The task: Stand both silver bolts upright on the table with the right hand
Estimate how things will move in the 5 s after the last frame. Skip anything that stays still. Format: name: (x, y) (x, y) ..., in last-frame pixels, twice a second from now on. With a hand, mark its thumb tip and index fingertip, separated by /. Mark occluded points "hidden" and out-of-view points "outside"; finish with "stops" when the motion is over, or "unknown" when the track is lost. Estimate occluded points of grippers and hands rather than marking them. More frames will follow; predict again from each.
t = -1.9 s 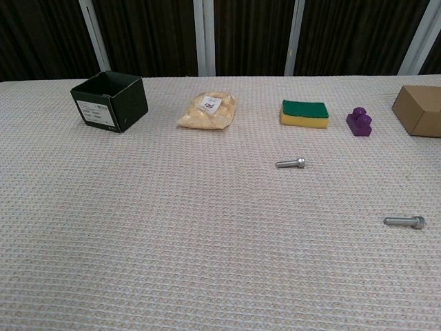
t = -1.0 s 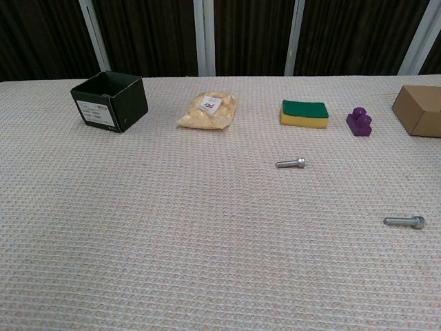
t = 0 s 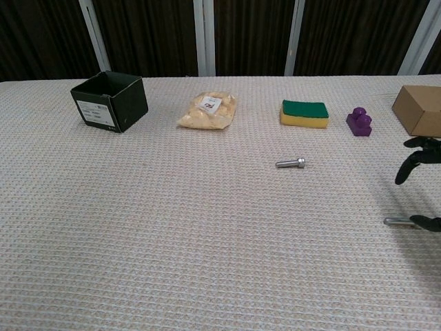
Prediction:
silver bolt: (405, 222) (405, 222) (405, 222) (405, 222) (405, 222) (405, 222) (405, 223) (405, 222) (404, 221) (401, 216) (398, 212)
robot hand: (411, 218)/(398, 183) (389, 217)/(380, 194) (397, 229)/(387, 208) (393, 230)/(388, 216) (389, 229)/(384, 215) (391, 228)/(389, 217) (392, 228)/(391, 219) (389, 226)/(391, 215) (389, 223)/(391, 212) (389, 217)/(390, 206) (391, 213)/(392, 203)

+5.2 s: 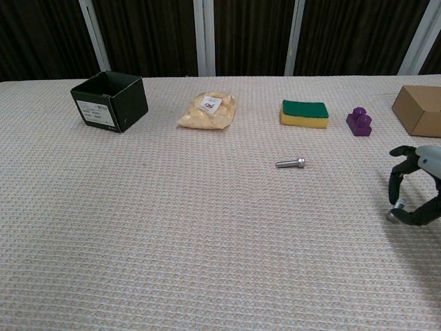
robot hand: (392, 211)/(393, 203) (390, 212)/(392, 205) (391, 208)/(392, 201) (377, 208)/(369, 181) (342, 203)/(330, 149) (304, 192)/(299, 139) (284, 180)/(285, 144) (280, 173)/(283, 154) (278, 169)/(281, 154) (276, 168)/(279, 156) (279, 170)/(284, 161)

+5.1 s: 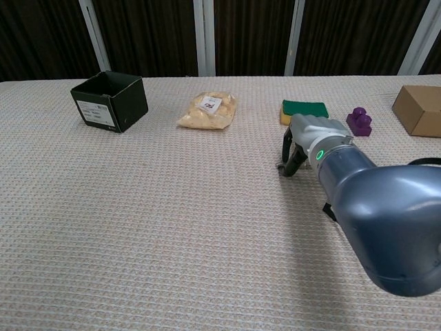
silver bolt: (291, 165) (290, 166) (288, 163) (286, 156) (287, 152) (286, 149) (284, 143) (284, 144) (285, 150) (285, 153) (286, 154)
robot hand: (280, 170)/(285, 161) (279, 172)/(283, 163) (277, 167)/(281, 159) (276, 156)/(281, 149) (280, 150)/(285, 142) (279, 145)/(285, 138) (278, 138)/(284, 132) (279, 139)/(285, 133) (280, 144)/(287, 138) (280, 147)/(287, 141) (282, 147)/(283, 142)

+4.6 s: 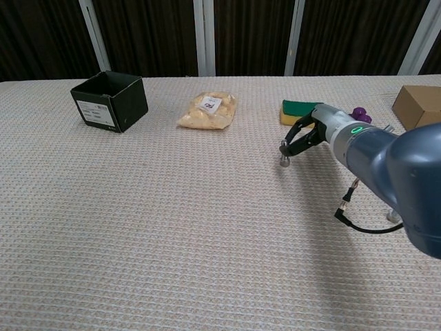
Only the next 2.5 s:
robot hand: (280, 148)/(287, 142) (282, 147)/(283, 141) (269, 148)/(269, 136) (278, 94)/(278, 70) outside outside

